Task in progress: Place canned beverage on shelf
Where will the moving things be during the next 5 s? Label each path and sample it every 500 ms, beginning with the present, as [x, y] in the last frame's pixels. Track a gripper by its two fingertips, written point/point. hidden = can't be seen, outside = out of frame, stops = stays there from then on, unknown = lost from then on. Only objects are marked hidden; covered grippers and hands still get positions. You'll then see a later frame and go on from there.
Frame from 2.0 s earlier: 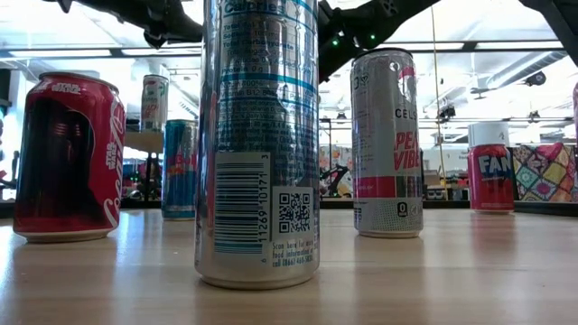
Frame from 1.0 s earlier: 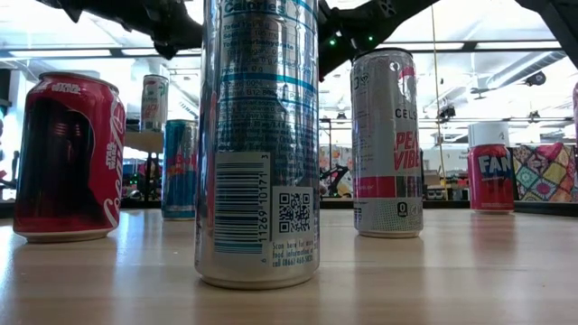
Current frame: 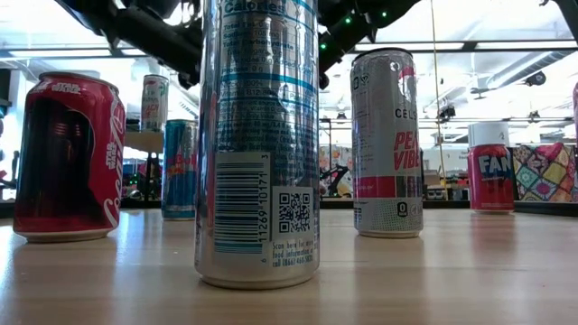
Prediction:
robot's left gripper: [245, 91]/[245, 91] [239, 104]/[239, 104] [235, 91]/[235, 91] [222, 51]/[222, 51] [209, 25]/[209, 25] [207, 26]/[207, 26] [207, 27]/[207, 27] [208, 29]/[208, 29] [215, 31]/[215, 31] [217, 45]/[217, 45] [229, 72]/[229, 72]
robot's right gripper: [276, 96]/[276, 96] [276, 98]/[276, 98] [270, 95]/[270, 95] [249, 90]/[249, 90] [239, 87]/[239, 88] [240, 84]/[240, 84] [241, 85]/[241, 85] [236, 93]/[236, 93] [239, 95]/[239, 95] [243, 90]/[243, 90] [264, 106]/[264, 106]

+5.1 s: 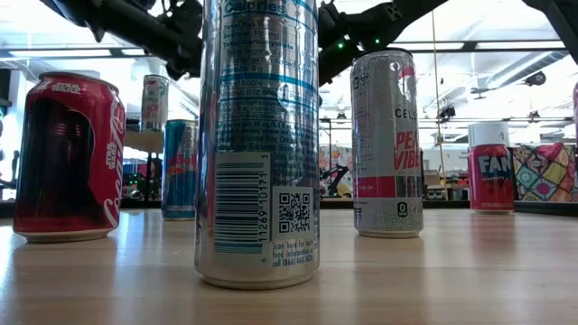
robot's left gripper: [232, 77]/[232, 77] [240, 103]/[240, 103] [239, 112]/[239, 112] [236, 105]/[236, 105] [229, 68]/[229, 68] [214, 36]/[214, 36] [205, 31]/[205, 31] [203, 29]/[203, 29] [204, 43]/[204, 43] [212, 96]/[212, 96] [221, 117]/[221, 117]
robot's right gripper: [267, 108]/[267, 108] [269, 109]/[269, 109] [269, 110]/[269, 110] [267, 117]/[267, 117] [250, 97]/[250, 97] [253, 109]/[253, 109] [268, 114]/[268, 114] [249, 112]/[249, 112] [249, 111]/[249, 111] [257, 98]/[257, 98] [260, 97]/[260, 97]

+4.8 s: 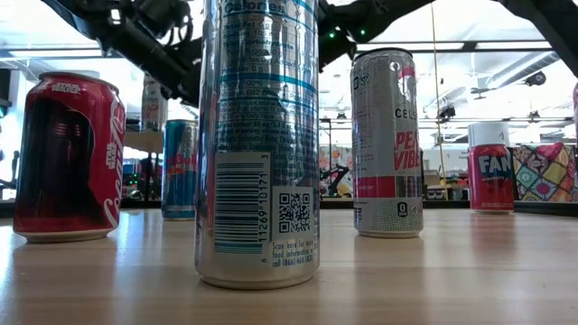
robot's left gripper: [220, 111]/[220, 111] [225, 122]/[225, 122] [231, 123]/[231, 123] [234, 115]/[234, 115] [241, 116]/[241, 116] [235, 104]/[235, 104] [243, 110]/[243, 110] [244, 101]/[244, 101] [241, 101]/[241, 101] [248, 112]/[248, 112] [255, 114]/[255, 114]
robot's right gripper: [258, 94]/[258, 94] [261, 99]/[261, 99] [267, 104]/[267, 104] [287, 100]/[287, 100] [285, 91]/[285, 91] [289, 86]/[289, 86] [289, 86]/[289, 86] [287, 80]/[287, 80] [287, 68]/[287, 68] [288, 72]/[288, 72] [288, 72]/[288, 72]

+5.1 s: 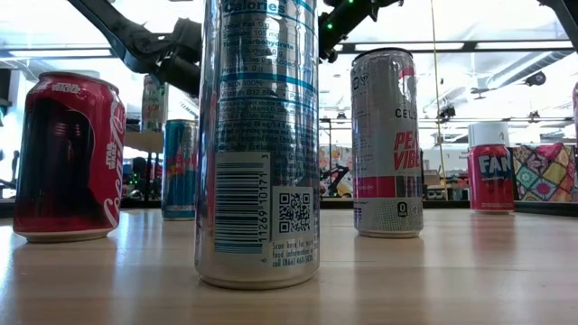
robot's left gripper: [257, 112]/[257, 112] [259, 111]/[259, 111] [259, 115]/[259, 115] [263, 115]/[263, 115] [265, 115]/[265, 115] [269, 118]/[269, 118] [266, 106]/[266, 106] [275, 118]/[275, 118] [281, 125]/[281, 125] [280, 119]/[280, 119] [254, 82]/[254, 82]

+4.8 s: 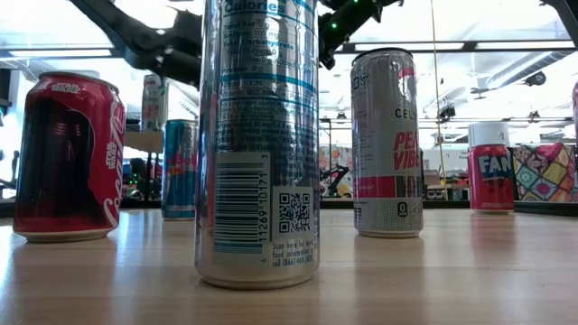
robot's left gripper: [267, 97]/[267, 97] [236, 64]/[236, 64] [222, 57]/[222, 57] [234, 63]/[234, 63] [262, 81]/[262, 81] [289, 112]/[289, 112] [287, 114]/[287, 114] [285, 123]/[285, 123] [282, 106]/[282, 106] [257, 53]/[257, 53] outside
robot's right gripper: [288, 76]/[288, 76] [271, 64]/[271, 64] [279, 54]/[279, 54] [302, 87]/[302, 87] [305, 90]/[305, 90] [305, 91]/[305, 91] [306, 94]/[306, 94] [306, 94]/[306, 94] [306, 95]/[306, 95] [309, 71]/[309, 71] [323, 43]/[323, 43]

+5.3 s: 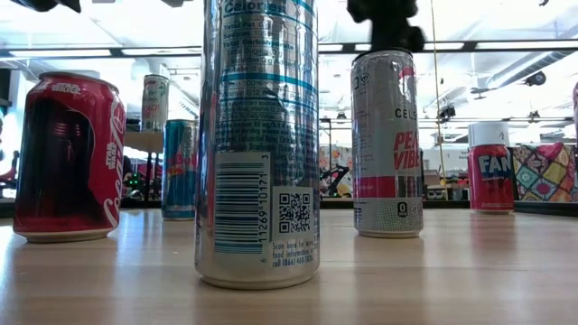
robot's right gripper: [375, 61]/[375, 61] [421, 62]/[421, 62] [403, 117]/[403, 117] [394, 105]/[394, 105] [393, 96]/[393, 97] [382, 95]/[378, 102] [371, 103]/[366, 110] [379, 123]/[364, 128] [378, 137]/[364, 140] [378, 155]/[365, 156] [378, 152]/[368, 153]

